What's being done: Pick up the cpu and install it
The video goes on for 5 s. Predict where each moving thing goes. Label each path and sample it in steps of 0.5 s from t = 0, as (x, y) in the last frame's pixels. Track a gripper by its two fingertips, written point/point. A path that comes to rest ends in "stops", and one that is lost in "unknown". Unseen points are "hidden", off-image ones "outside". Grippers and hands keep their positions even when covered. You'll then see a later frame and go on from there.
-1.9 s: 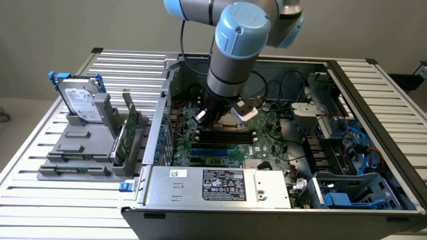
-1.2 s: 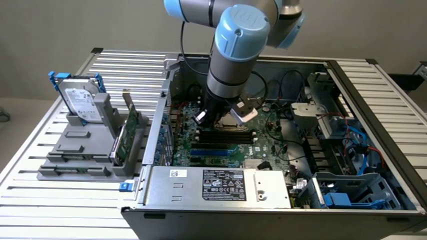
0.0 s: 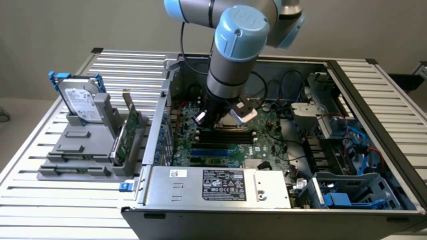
gripper: (212, 126)/(212, 126) (212, 127)/(212, 127) (212, 126)/(212, 126) (212, 123)/(212, 123) (212, 120)/(212, 120) (212, 116)/(212, 116) (212, 114)/(212, 114) (211, 114)/(211, 114) (210, 114)/(210, 114) (211, 114)/(211, 114) (214, 114)/(214, 114)

